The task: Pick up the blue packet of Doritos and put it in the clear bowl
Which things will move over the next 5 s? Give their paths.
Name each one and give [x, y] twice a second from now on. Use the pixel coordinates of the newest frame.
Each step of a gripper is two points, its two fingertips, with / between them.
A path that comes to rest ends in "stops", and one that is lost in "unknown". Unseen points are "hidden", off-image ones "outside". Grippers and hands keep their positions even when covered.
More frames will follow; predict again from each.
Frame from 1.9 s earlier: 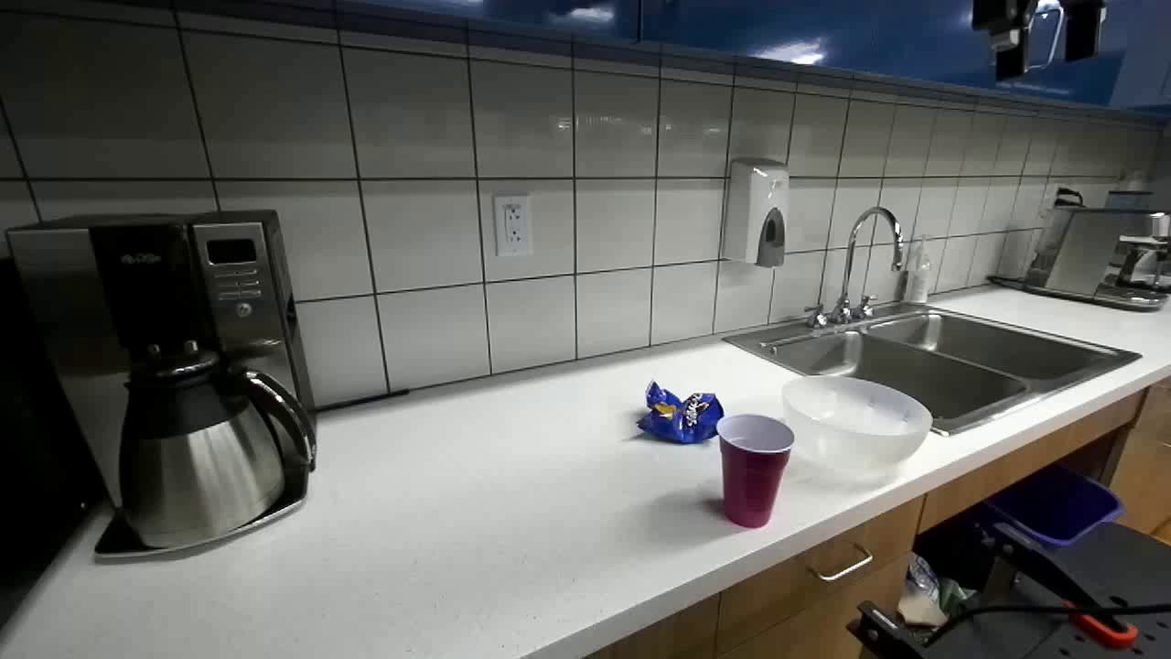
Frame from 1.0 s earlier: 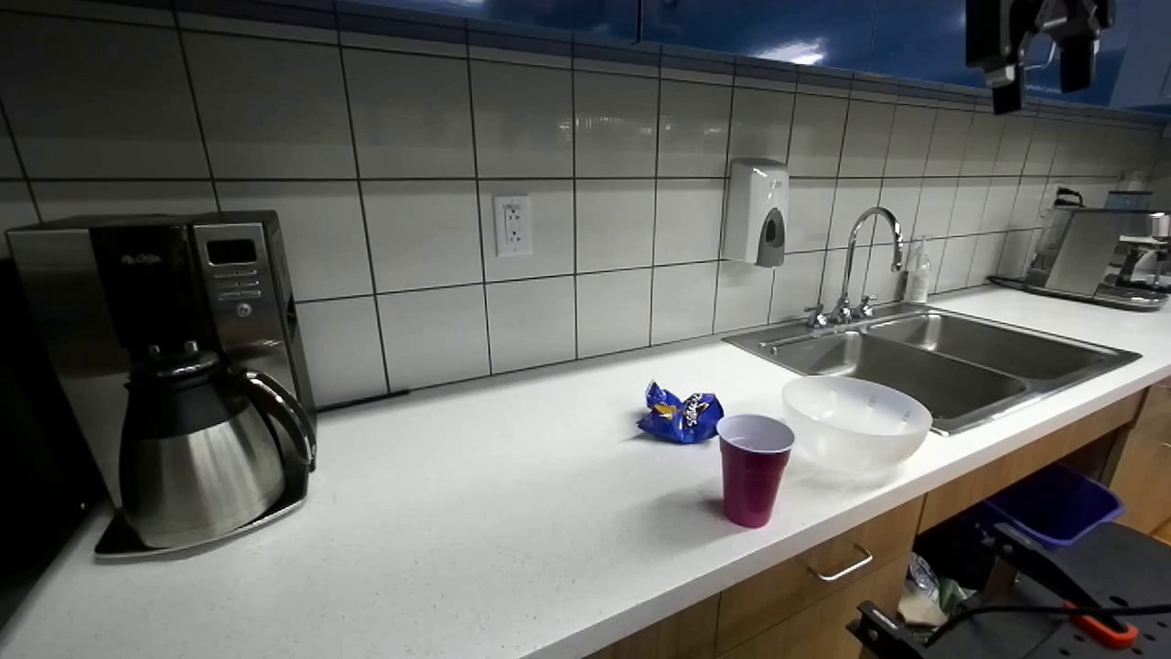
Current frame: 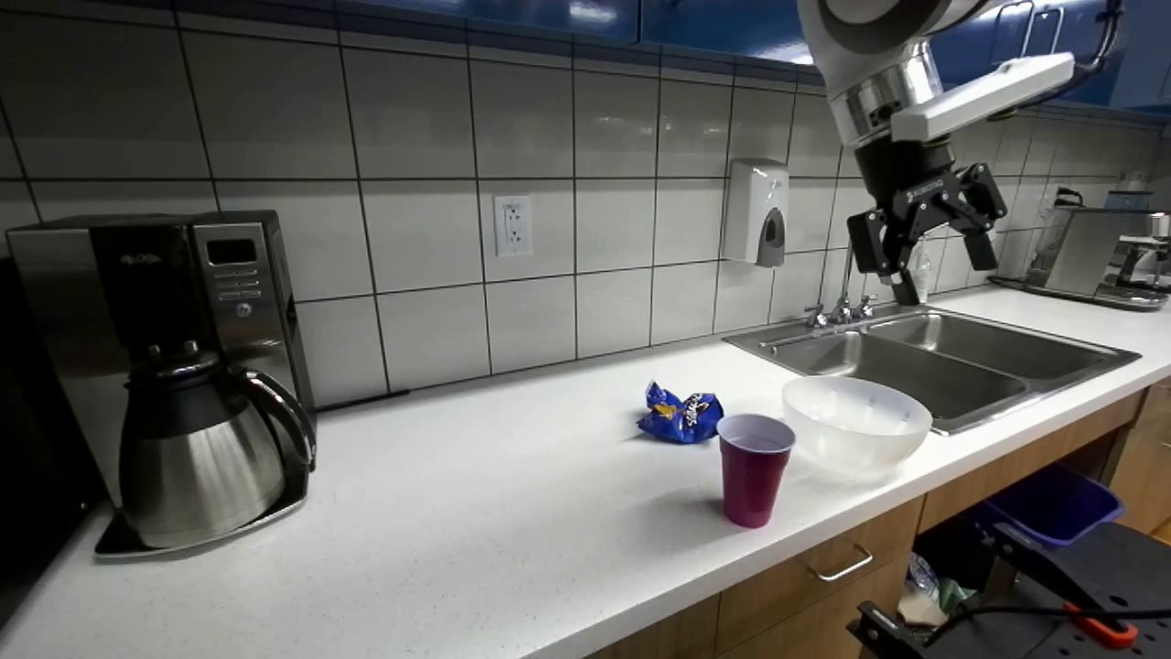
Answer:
gripper: [983, 271]/[914, 304] [902, 315]/[832, 342] [840, 332]/[773, 351] [782, 368]/[721, 381] [749, 383]/[695, 393] [738, 385]/[687, 389] [715, 388]/[664, 388] [711, 407]/[660, 405] stops

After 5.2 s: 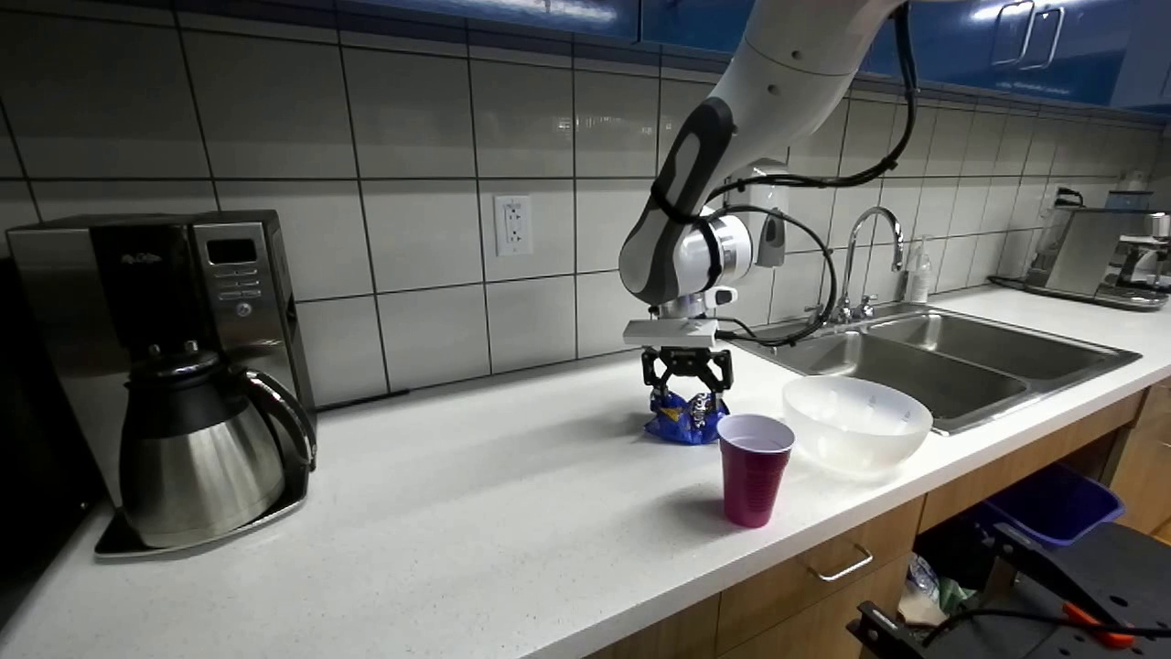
blue Doritos packet: [688, 417] [690, 417] [688, 412] [687, 362] [715, 338] [756, 337] [796, 341] [832, 359] [850, 387] [866, 415] [843, 427]
gripper: [715, 411]/[668, 408] [697, 412]/[679, 411] [689, 406]/[689, 406] [684, 356]/[684, 356] [711, 325]/[710, 325] [759, 340]/[758, 340] [795, 336]/[795, 336] [831, 354]/[830, 354] [865, 383]/[865, 383] [866, 409]/[866, 409] [855, 407]/[833, 407]

